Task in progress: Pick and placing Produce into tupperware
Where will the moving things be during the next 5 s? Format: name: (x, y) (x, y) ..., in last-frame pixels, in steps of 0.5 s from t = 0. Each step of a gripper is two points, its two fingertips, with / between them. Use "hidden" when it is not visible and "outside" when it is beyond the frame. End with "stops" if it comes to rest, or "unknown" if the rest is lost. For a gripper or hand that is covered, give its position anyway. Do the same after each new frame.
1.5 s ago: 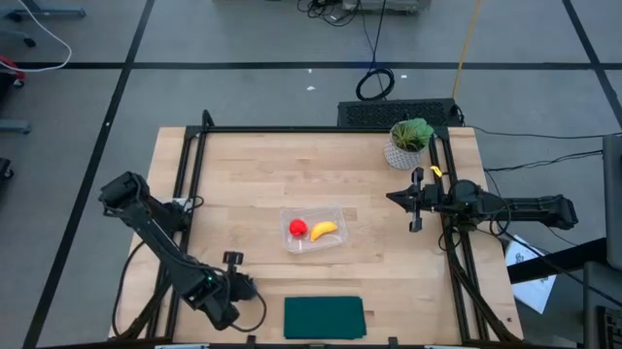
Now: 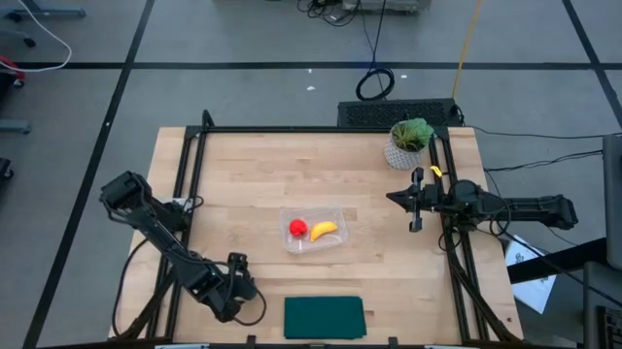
purple toy grapes: hidden hidden hidden hidden hidden hidden hidden (253, 252) (254, 240) (253, 227) (251, 214)
robot's left gripper: (251, 276)/(245, 302) (256, 276)/(250, 303) (254, 278)/(249, 302) (253, 284)/(250, 298) (257, 281)/(252, 296) (260, 275)/(254, 290) (261, 260)/(254, 276) (259, 243)/(254, 260) (264, 232)/(258, 250) (260, 218)/(254, 237) (259, 200)/(257, 218)

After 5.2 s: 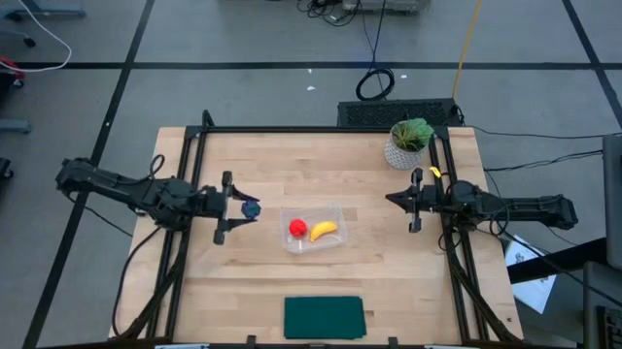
purple toy grapes: (251, 209) (246, 211) (240, 212) (235, 216) (235, 222) (239, 212) (251, 213) (266, 214) (284, 218) (296, 220) (305, 222)
robot's left gripper: (260, 202)/(258, 220) (251, 203)/(248, 221) (250, 205)/(248, 222) (245, 211)/(241, 228) (245, 220)/(239, 237) (248, 206)/(246, 223) (258, 204)/(256, 220) (274, 208)/(271, 225) (292, 214)/(288, 229) (303, 217)/(298, 231) (311, 218)/(306, 233)

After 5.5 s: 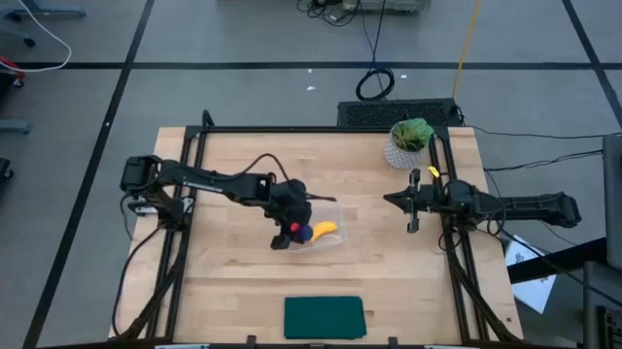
purple toy grapes: (304, 233) (308, 230) (306, 234) (304, 234) (310, 234) (315, 225) (318, 217) stops
robot's left gripper: (309, 229)/(305, 243) (313, 228)/(309, 241) (309, 232)/(305, 245) (307, 232)/(300, 244) (315, 232)/(312, 245) (317, 223)/(314, 236) (322, 208)/(320, 220) stops

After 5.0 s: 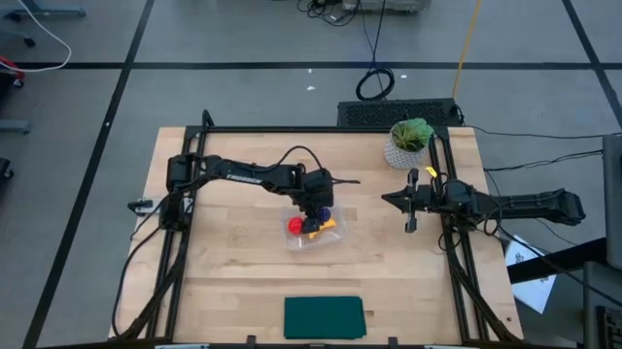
robot's left gripper: (324, 211)/(323, 224) (322, 211)/(322, 223) (322, 212)/(322, 224) (323, 213)/(322, 228) (324, 213)/(322, 229) (327, 212)/(323, 230) (325, 220)/(322, 230) (318, 214)/(318, 216) (304, 201)/(304, 201) (288, 178)/(288, 178) (273, 183)/(273, 183)

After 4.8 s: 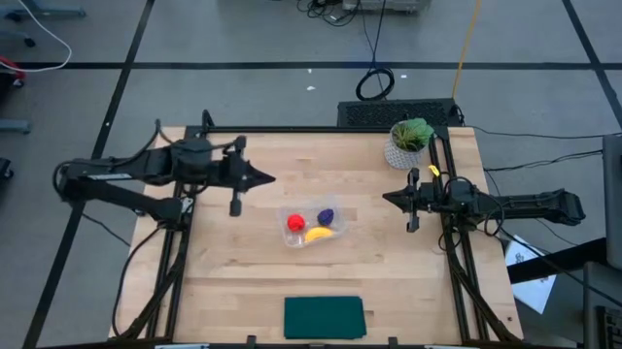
robot's left gripper: (276, 178)/(276, 178) (264, 180)/(264, 180) (253, 180)/(253, 180) (246, 188)/(246, 188) (250, 197)/(250, 197) (248, 203)/(248, 203) (243, 201)/(243, 201) (244, 201)/(244, 201) (243, 203)/(243, 203) stops

